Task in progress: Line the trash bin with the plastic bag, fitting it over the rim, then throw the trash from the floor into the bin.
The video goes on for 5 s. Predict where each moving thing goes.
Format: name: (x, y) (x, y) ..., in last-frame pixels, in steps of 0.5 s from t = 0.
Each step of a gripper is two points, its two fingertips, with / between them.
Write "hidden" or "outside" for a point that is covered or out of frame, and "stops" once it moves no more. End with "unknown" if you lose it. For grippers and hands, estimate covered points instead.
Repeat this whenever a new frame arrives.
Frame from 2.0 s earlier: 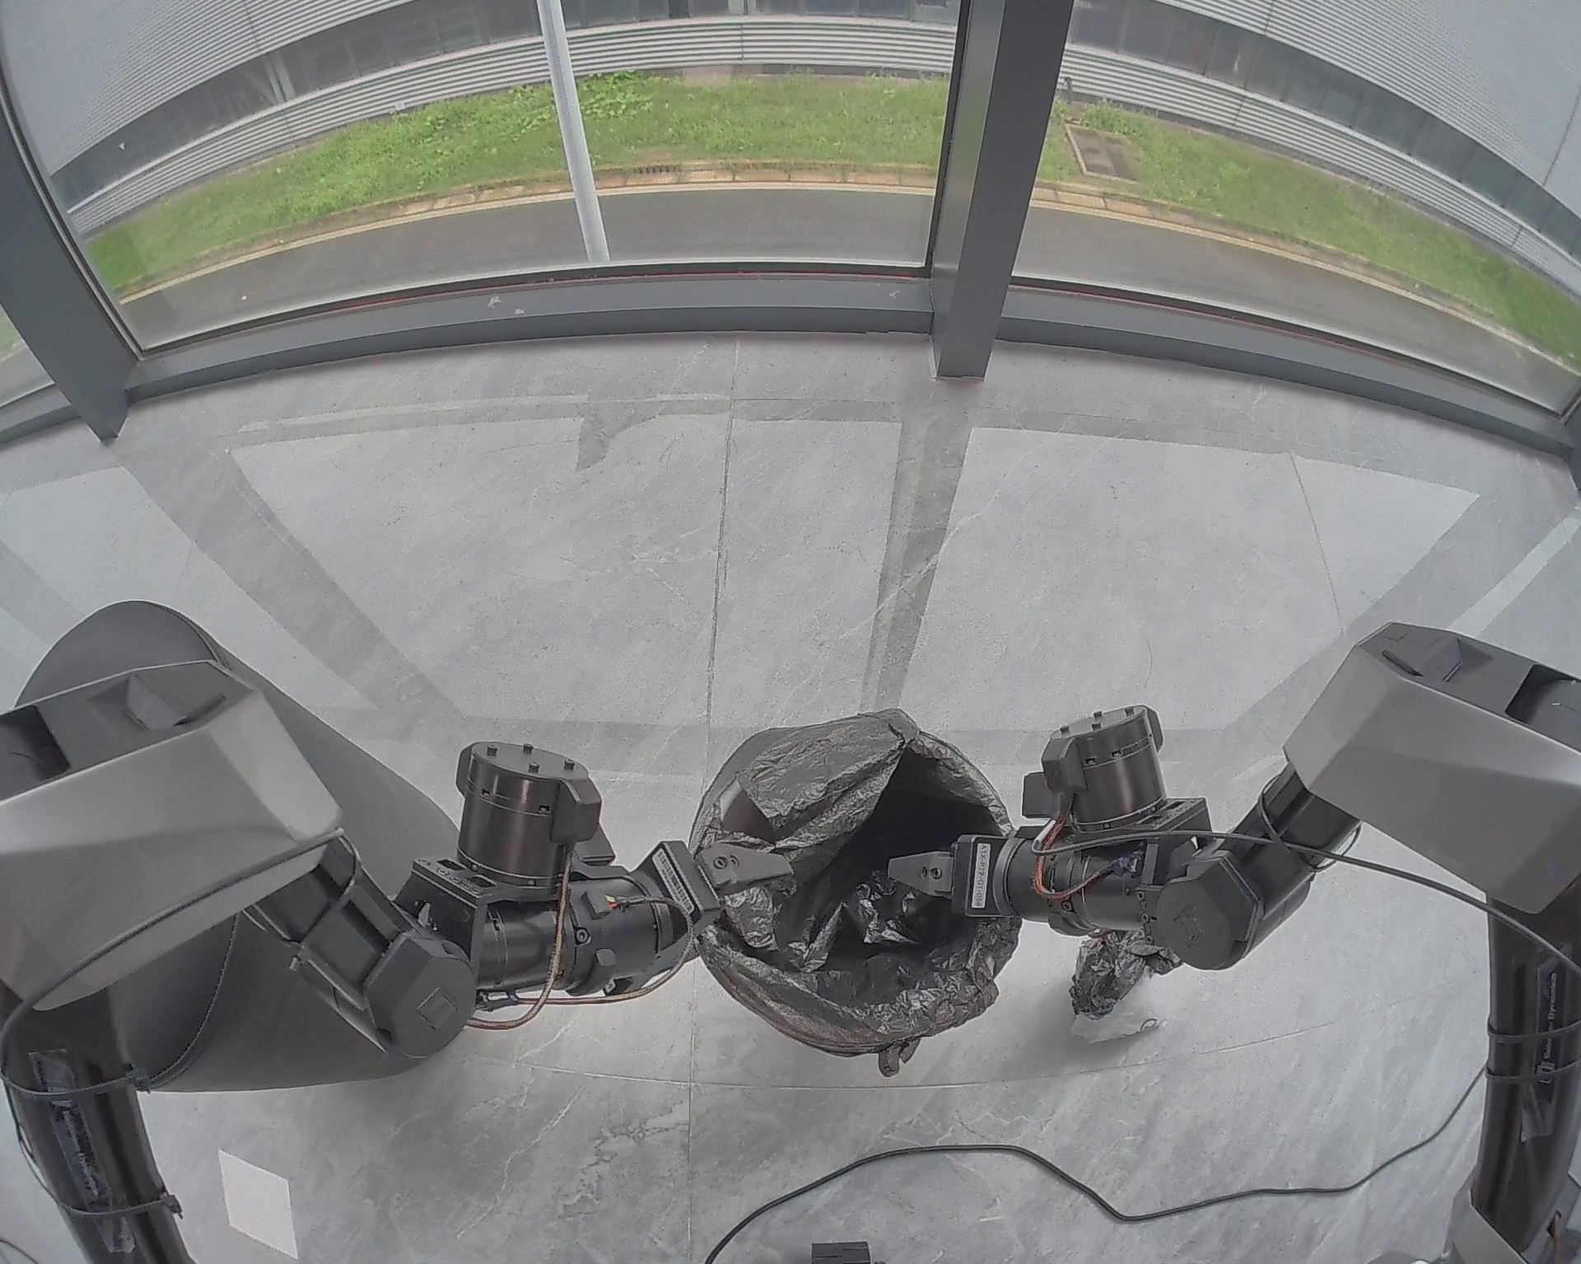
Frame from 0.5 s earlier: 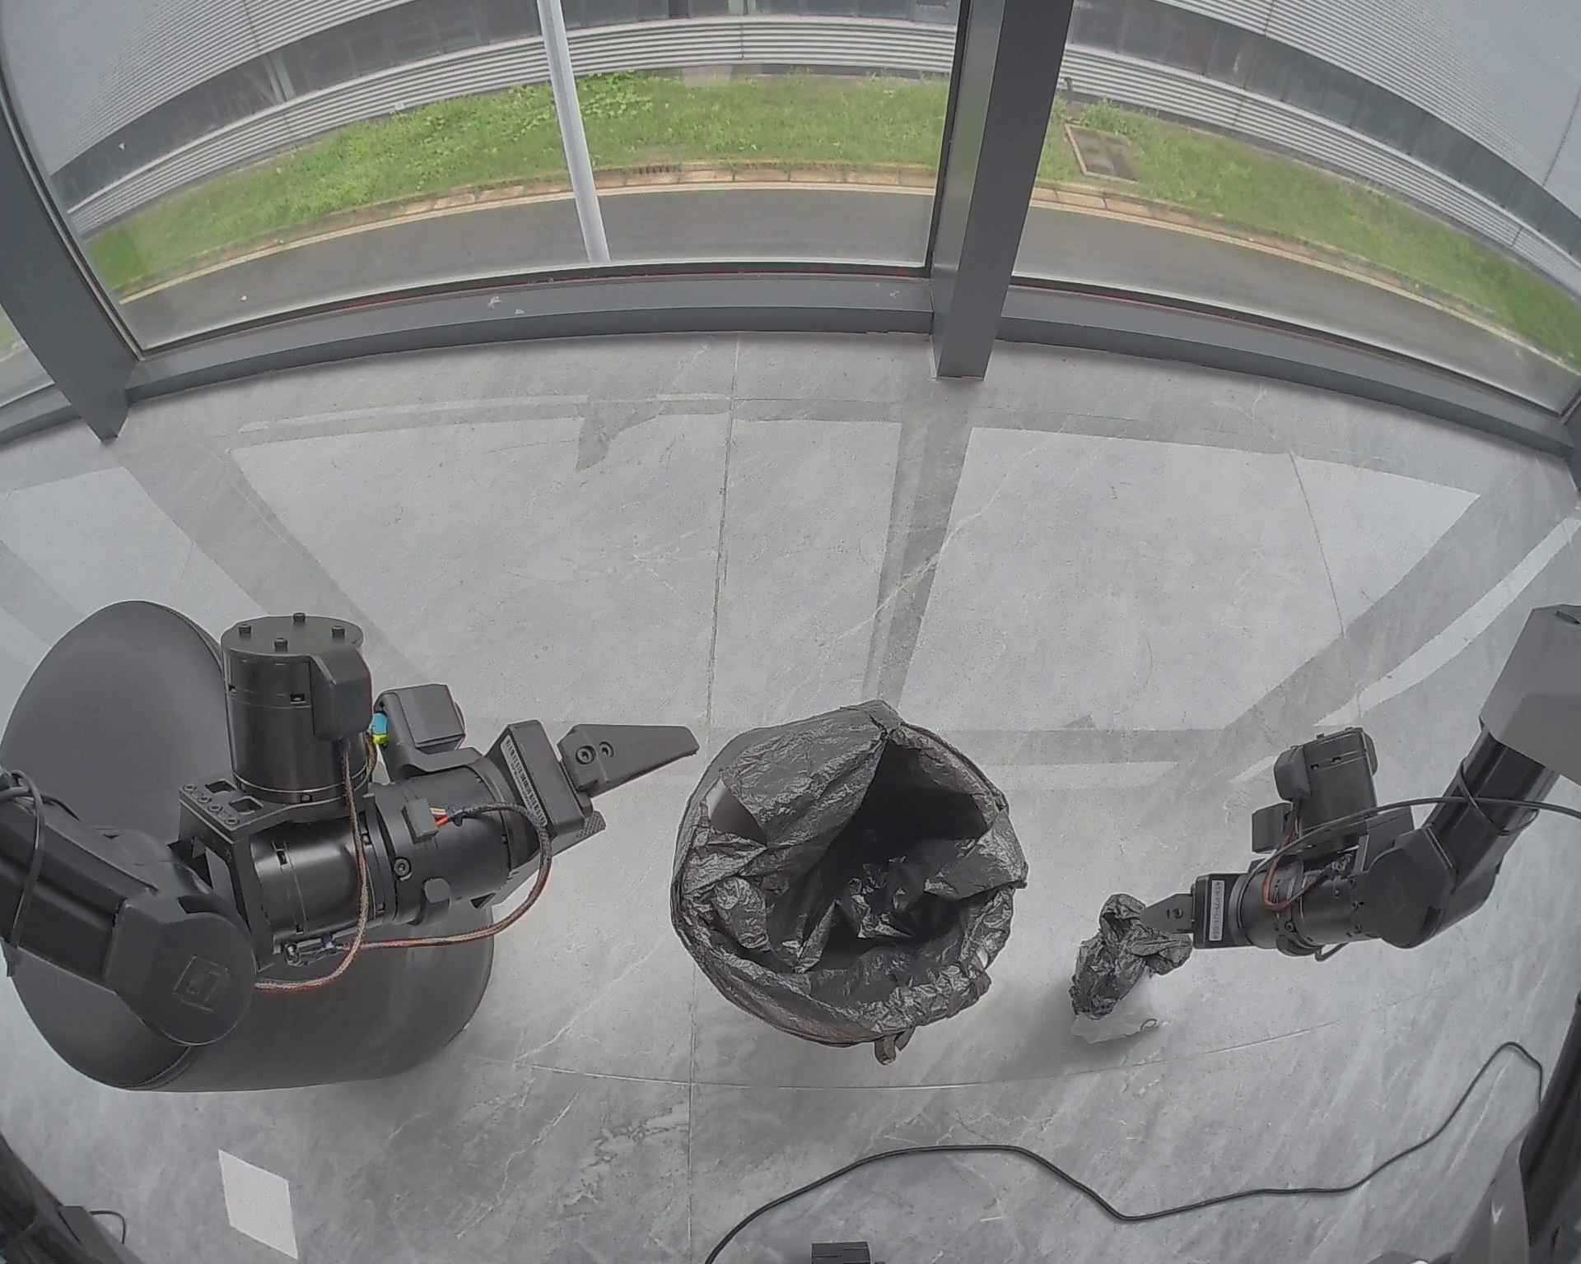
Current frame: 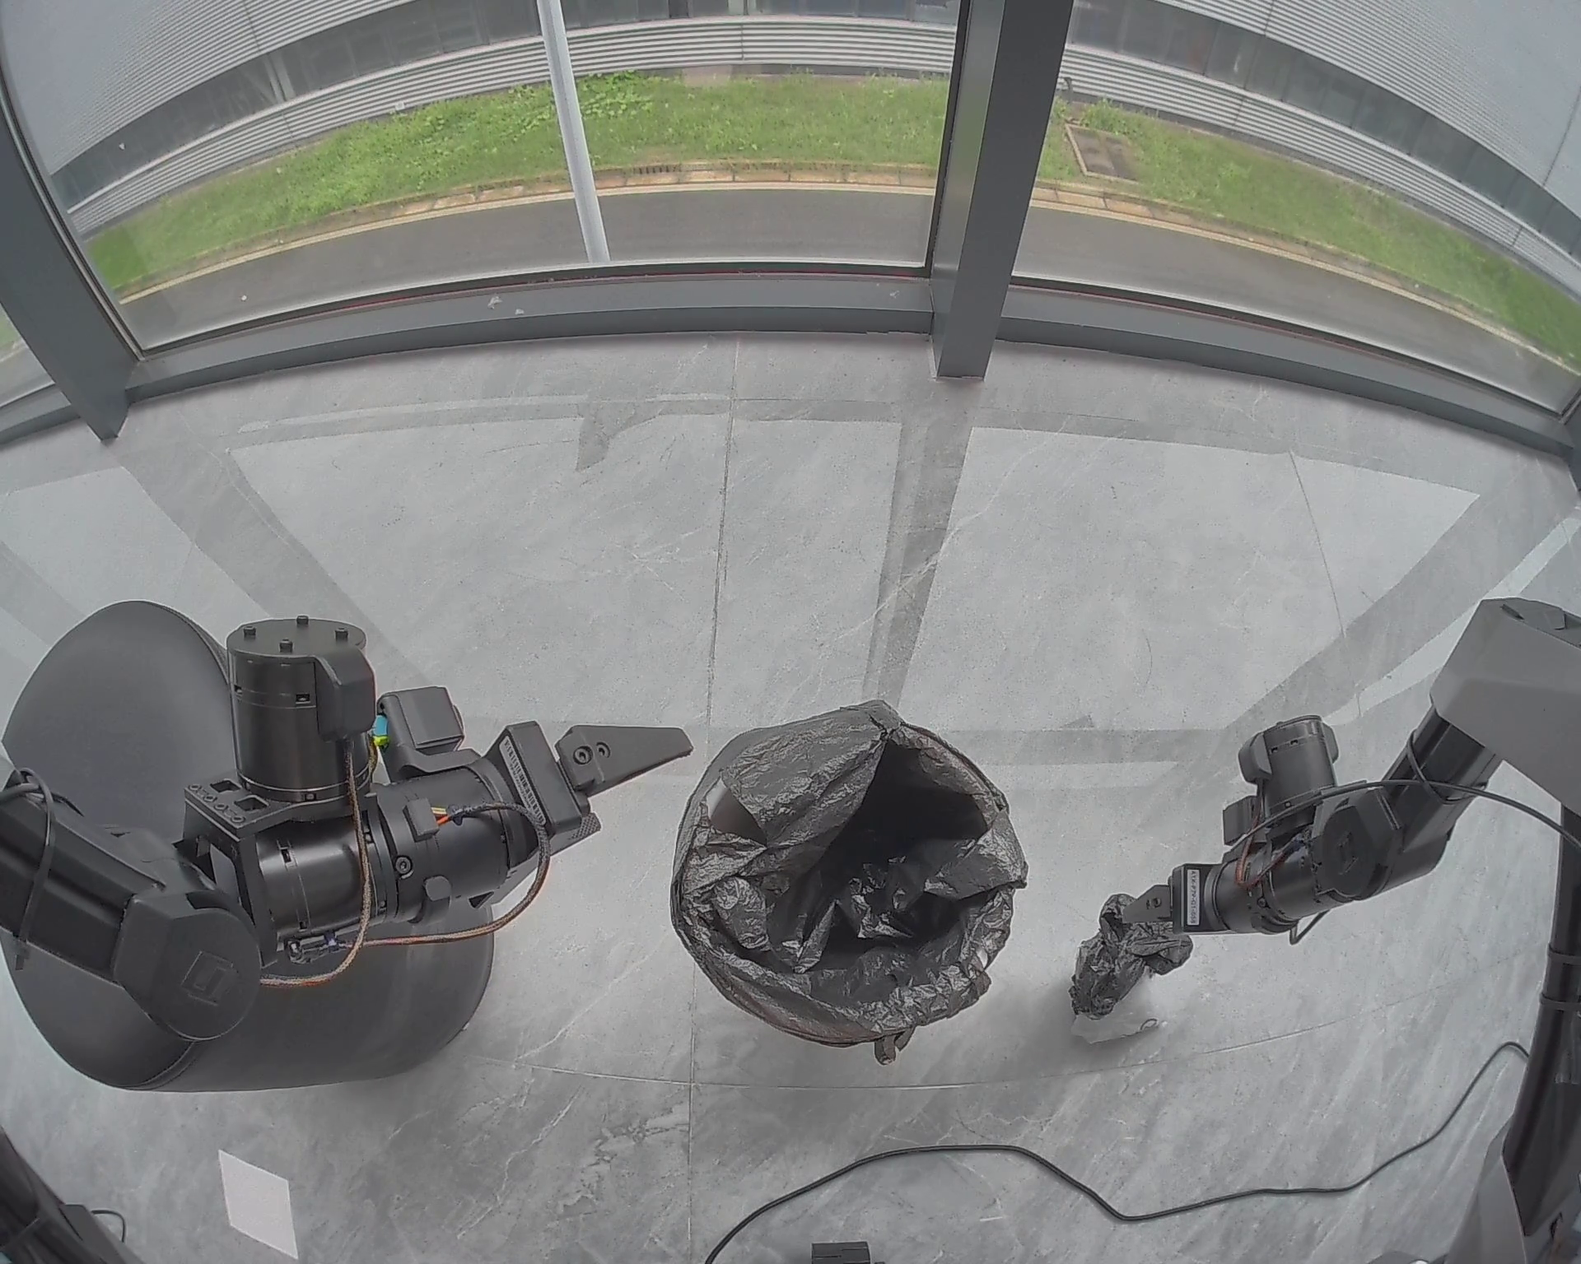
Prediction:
robot's left gripper: (601, 821)/(685, 744) (602, 831)/(686, 755) (600, 832)/(684, 756) (601, 837)/(685, 763) (604, 836)/(687, 762) (599, 838)/(681, 764) (596, 842)/(677, 769) (599, 850)/(680, 778) (601, 854)/(682, 783) (602, 860)/(683, 790) (604, 866)/(686, 797)
robot's right gripper: (1130, 917)/(1218, 917) (1110, 941)/(1199, 937) (1104, 959)/(1195, 945) (1102, 954)/(1191, 938) (1101, 938)/(1187, 926) (1095, 869)/(1178, 859) (1101, 903)/(1180, 893) (1117, 988)/(1195, 975) (1116, 1054)/(1195, 1040) (1125, 1116)/(1209, 1102) (1136, 1131)/(1222, 1119)

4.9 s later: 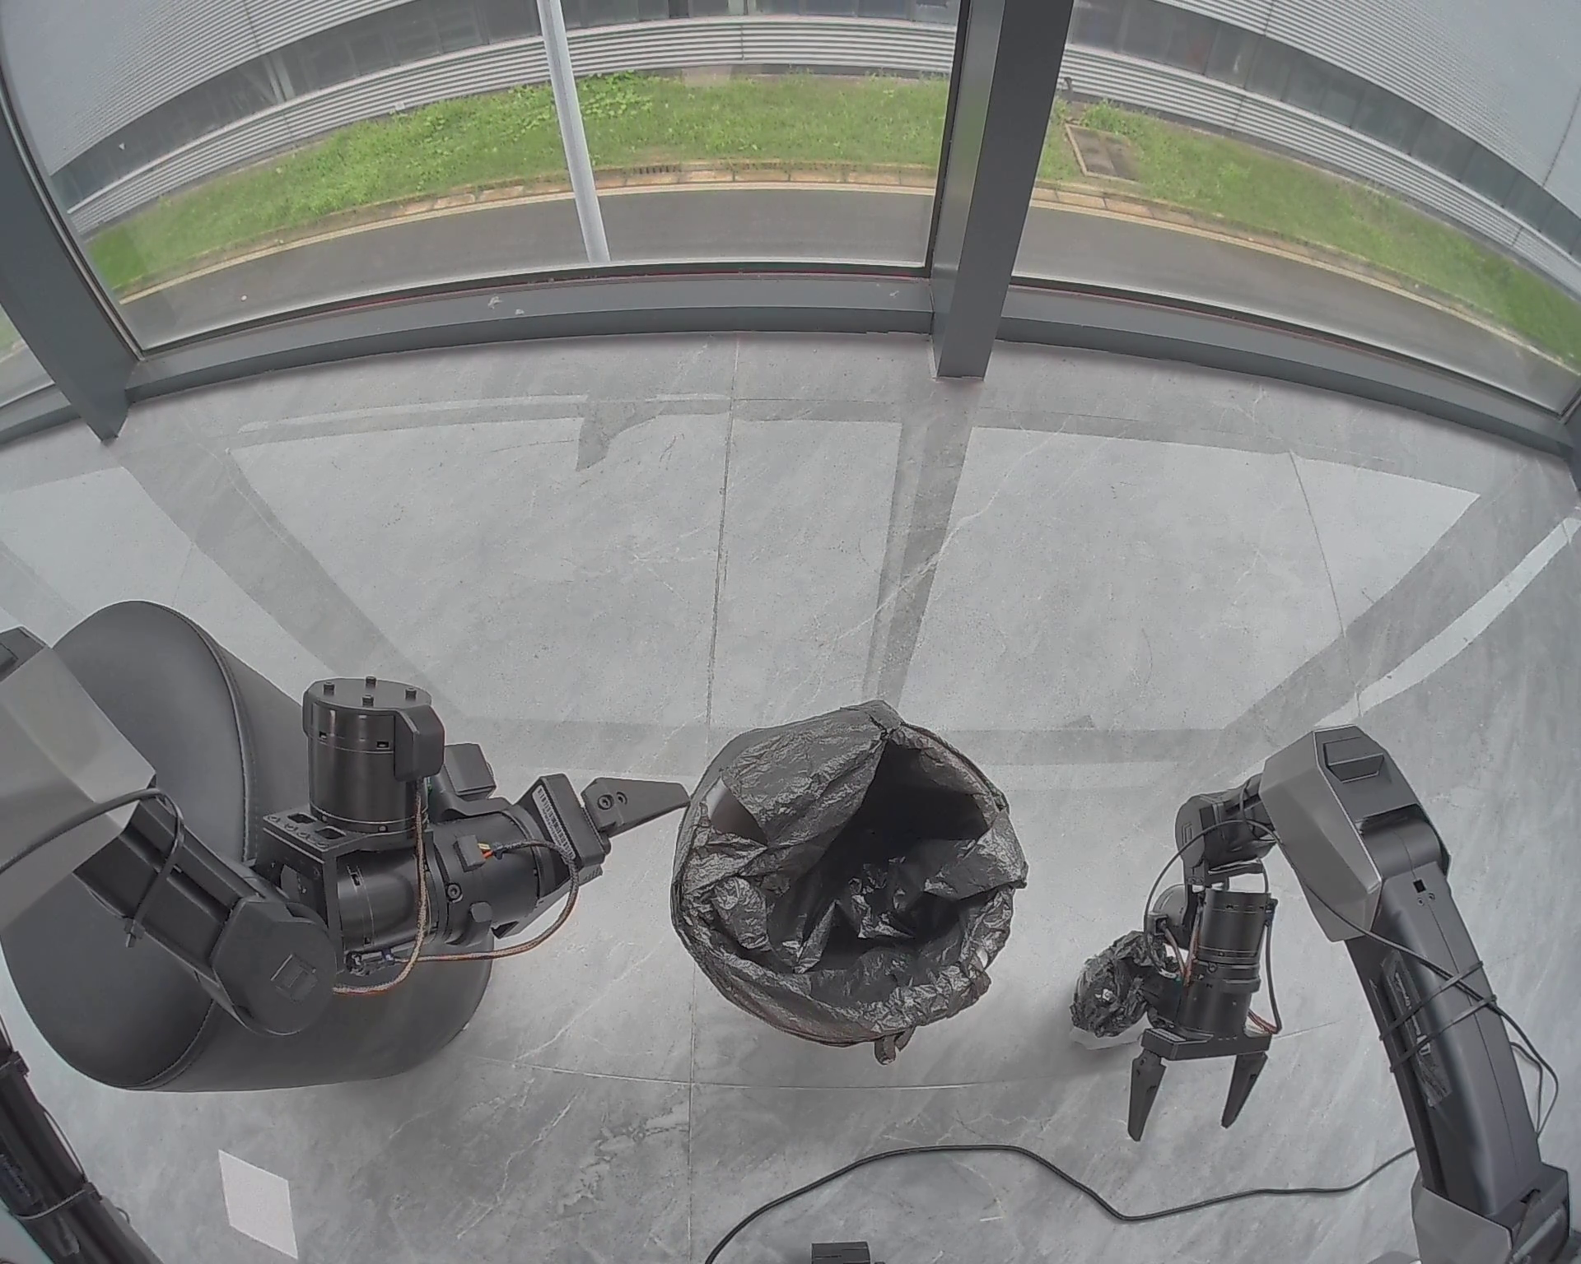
crumpled black and white plastic trash: (1126, 983) (1119, 938) (1119, 931) (1128, 901) (1134, 884) (1135, 884) (1140, 879) (1144, 856) (1111, 758) (1035, 768) (964, 833)
robot's left gripper: (604, 866)/(685, 796) (606, 871)/(687, 802) (608, 878)/(689, 810) (608, 881)/(690, 814) (613, 889)/(695, 823) (617, 898)/(700, 833) stops
robot's right gripper: (1139, 1135)/(1225, 1122) (1098, 1060)/(1179, 1056) (1137, 976)/(1213, 997) (1120, 967)/(1197, 954) (1107, 980)/(1182, 968) (1128, 936)/(1201, 928) (1121, 942)/(1183, 936) (1147, 935)/(1153, 935) (1147, 812)/(1154, 813) (1057, 853)/(1069, 852) (1000, 992)/(1013, 988)

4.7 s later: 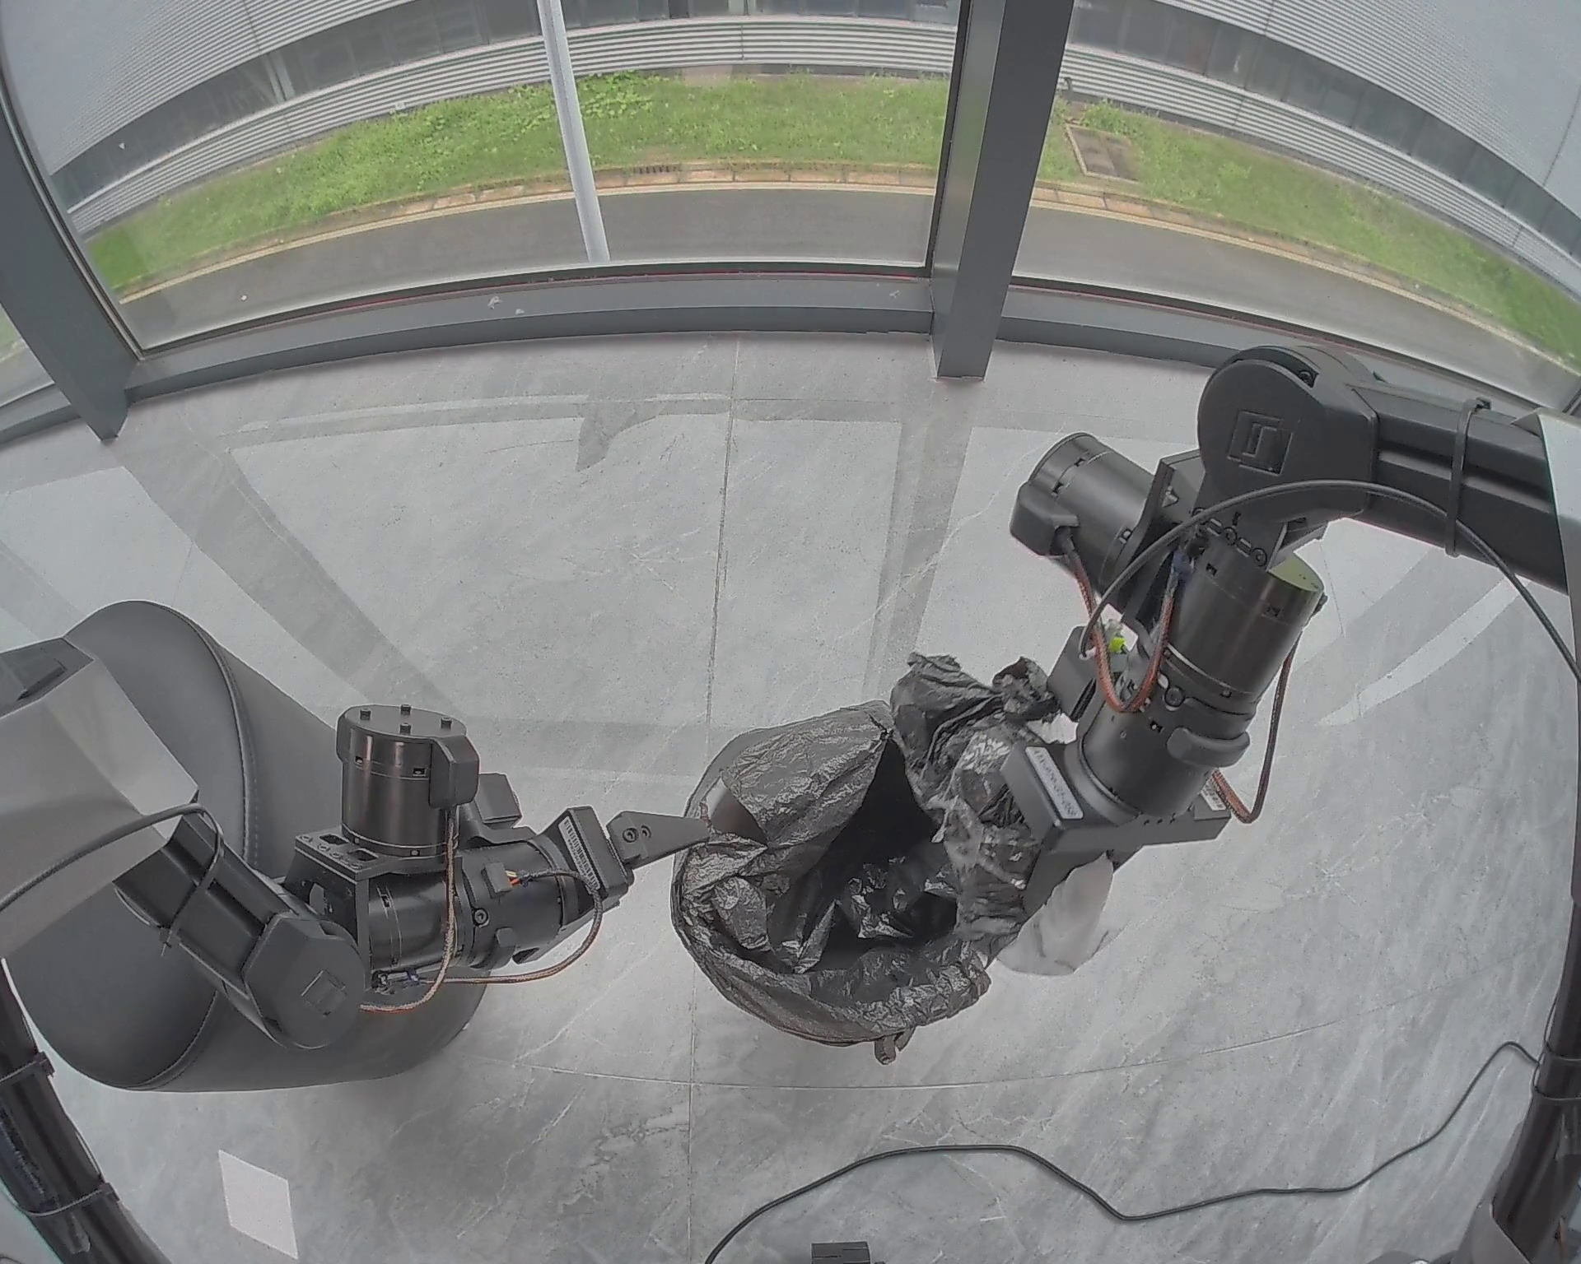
crumpled black and white plastic trash: (1000, 815) (940, 845) (879, 875) (830, 899) stops
robot's left gripper: (622, 897)/(706, 832) (625, 899)/(709, 834) (627, 900)/(712, 836) (627, 900)/(712, 836) (632, 903)/(718, 839) (636, 908)/(722, 845) (640, 916)/(727, 854) (643, 925)/(730, 864) stops
robot's right gripper: (1035, 913)/(1047, 911) (971, 961)/(983, 959) (881, 958)/(956, 945) (991, 1065)/(1134, 1020) (960, 1079)/(1085, 977) (807, 953)/(934, 866) (730, 818)/(850, 776) (778, 914)/(883, 895) (776, 879)/(876, 865) (777, 878)/(874, 865) (778, 835)/(881, 823)

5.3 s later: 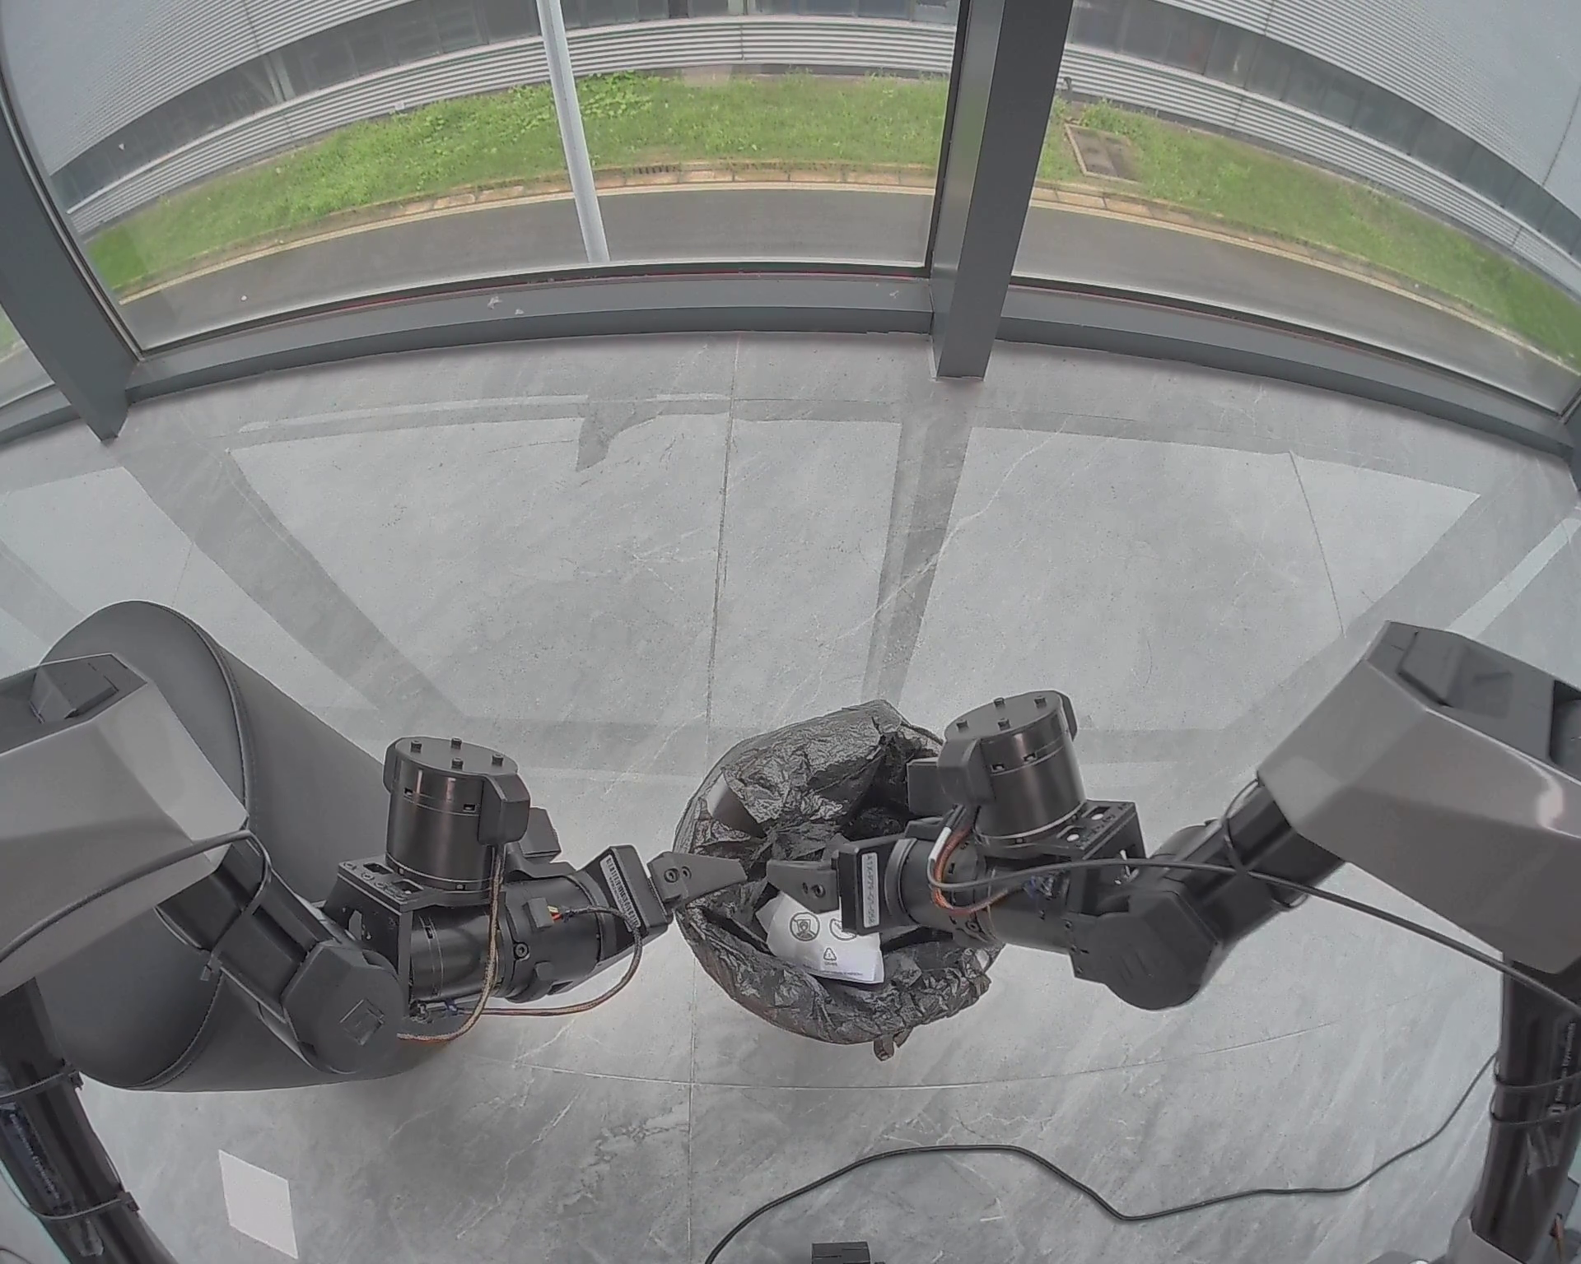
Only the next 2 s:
robot's left gripper: (651, 932)/(741, 873) (585, 817)/(680, 759) (257, 745)/(365, 729) (23, 849)/(89, 878) outside/(45, 1066)
robot's right gripper: (777, 869)/(891, 848) (920, 837)/(1048, 810) (1265, 657)/(1392, 643) outside outside

